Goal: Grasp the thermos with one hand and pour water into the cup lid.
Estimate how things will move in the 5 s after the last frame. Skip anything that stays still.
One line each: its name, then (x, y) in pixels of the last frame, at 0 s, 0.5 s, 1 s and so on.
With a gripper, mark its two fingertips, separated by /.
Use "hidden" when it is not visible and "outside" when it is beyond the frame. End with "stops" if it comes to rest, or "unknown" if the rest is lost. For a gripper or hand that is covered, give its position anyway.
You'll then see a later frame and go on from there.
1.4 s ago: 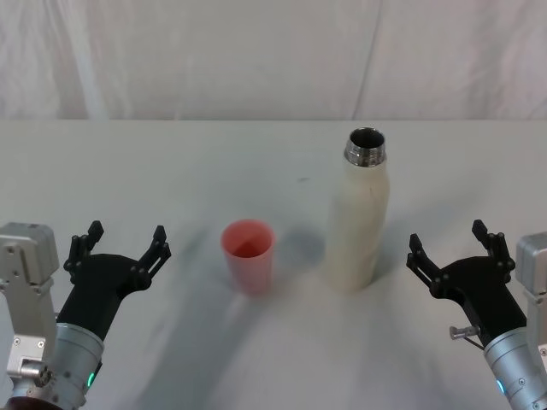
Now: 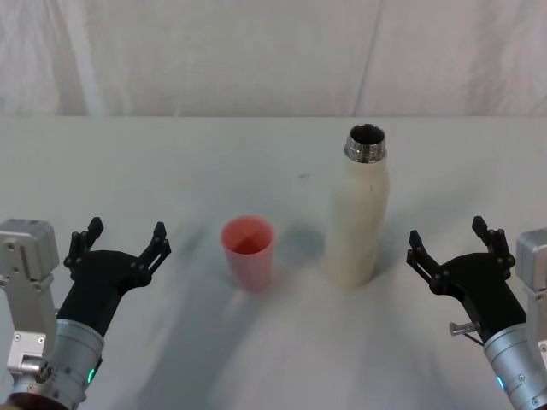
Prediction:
robot's right gripper: (412, 230)/(472, 218) (412, 231)/(471, 219) (379, 238)/(436, 224) (348, 246)/(402, 229) (335, 243)/(389, 224) (329, 233)/(382, 214) (329, 226)/(382, 209) (326, 222)/(378, 205) (323, 219)/(374, 202) (318, 218)/(369, 200) (319, 218)/(368, 201)

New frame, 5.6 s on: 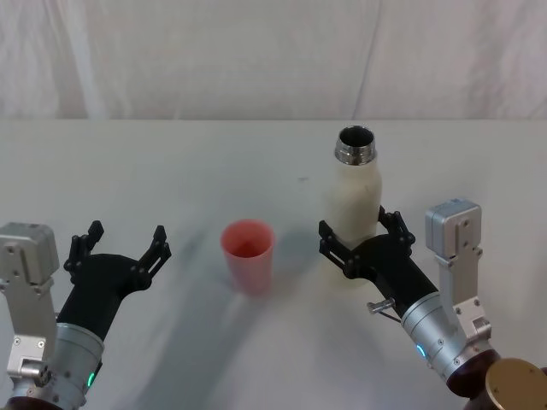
cream thermos bottle: (350, 208) (355, 200) (363, 169) (362, 163) (357, 167) (353, 165) (349, 170) (346, 177) (349, 186) (350, 190) (348, 192)
robot's right gripper: (320, 218)/(369, 201) (326, 202)/(376, 184) (333, 181)/(385, 158) (335, 189)/(386, 157) (335, 193)/(381, 154) (336, 193)/(376, 149) (329, 199)/(365, 153) (330, 205)/(361, 158) (333, 214)/(358, 165) (334, 216)/(356, 166) (333, 217)/(351, 168)

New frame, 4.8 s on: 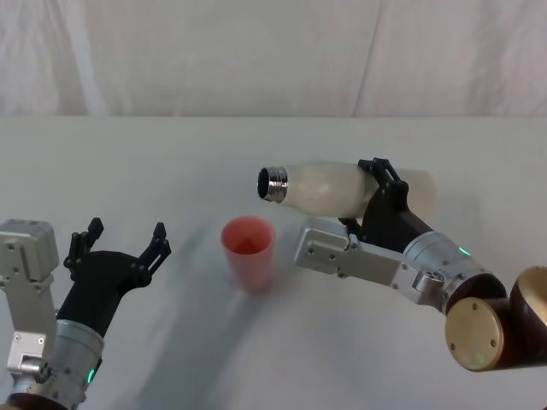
robot's right gripper: (333, 216)/(353, 166) (333, 222)/(347, 172) (331, 225)/(342, 175) (331, 223)/(340, 174) (334, 218)/(341, 169) (336, 216)/(343, 167) stops

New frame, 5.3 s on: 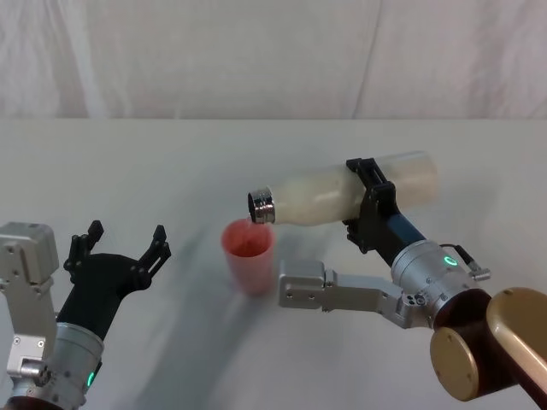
cream thermos bottle: (345, 190) (337, 191) (333, 185) (331, 178) (329, 171) (339, 170) (349, 169) (368, 173) (375, 174) (376, 187) (378, 197)
robot's right gripper: (332, 214)/(340, 166) (323, 215)/(335, 165) (317, 210)/(337, 159) (313, 204)/(339, 153) (311, 198)/(344, 149) (315, 196)/(354, 149) (325, 193)/(369, 150) (340, 190)/(388, 155) (345, 194)/(395, 165) (347, 206)/(394, 181) (349, 210)/(396, 189)

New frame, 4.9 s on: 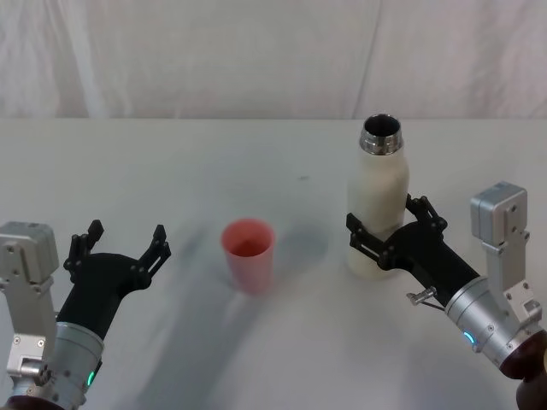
robot's right gripper: (348, 211)/(395, 188) (348, 211)/(394, 190) (347, 213)/(392, 192) (347, 212)/(392, 192) (347, 212)/(393, 192) (347, 213)/(394, 192) (347, 215)/(394, 194) (349, 218)/(396, 197) (353, 222)/(401, 201) (358, 226)/(406, 204) (366, 229)/(414, 208)

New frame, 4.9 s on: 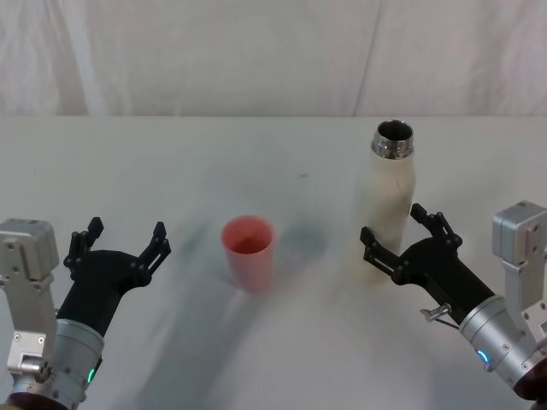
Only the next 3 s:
robot's right gripper: (363, 228)/(412, 207) (377, 237)/(427, 215) (373, 249)/(424, 225) (368, 259)/(420, 236) stops

